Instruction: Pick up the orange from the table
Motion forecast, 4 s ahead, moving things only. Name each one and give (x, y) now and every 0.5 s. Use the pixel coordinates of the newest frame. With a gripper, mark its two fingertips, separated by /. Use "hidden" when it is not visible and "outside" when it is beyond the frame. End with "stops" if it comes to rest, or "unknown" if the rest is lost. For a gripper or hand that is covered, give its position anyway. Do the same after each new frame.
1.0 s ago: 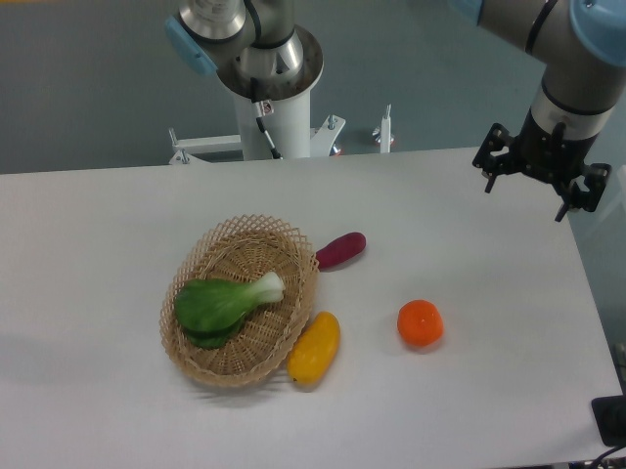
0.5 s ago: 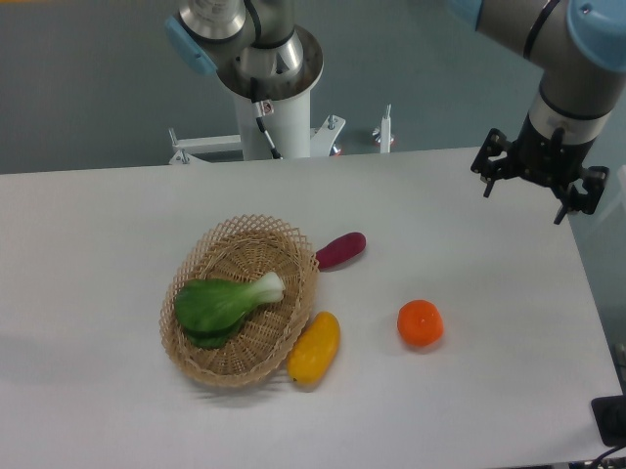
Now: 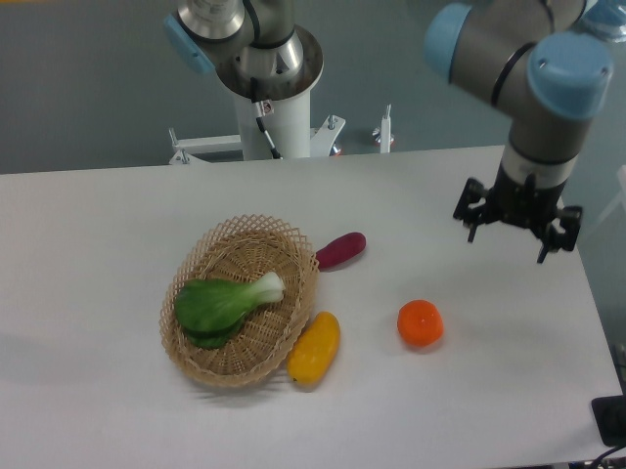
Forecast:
orange: (420, 323) (420, 323) (420, 323) (420, 323) (420, 323) (421, 323) (444, 325) (467, 309) (467, 264)
gripper: (539, 253)/(475, 235) (511, 306)/(450, 292) (478, 330)/(423, 313) (454, 323)/(403, 306) (448, 334)/(398, 316) (439, 329)/(399, 315) (453, 331)/(416, 318) (488, 316)/(446, 301) (487, 274)/(441, 258)

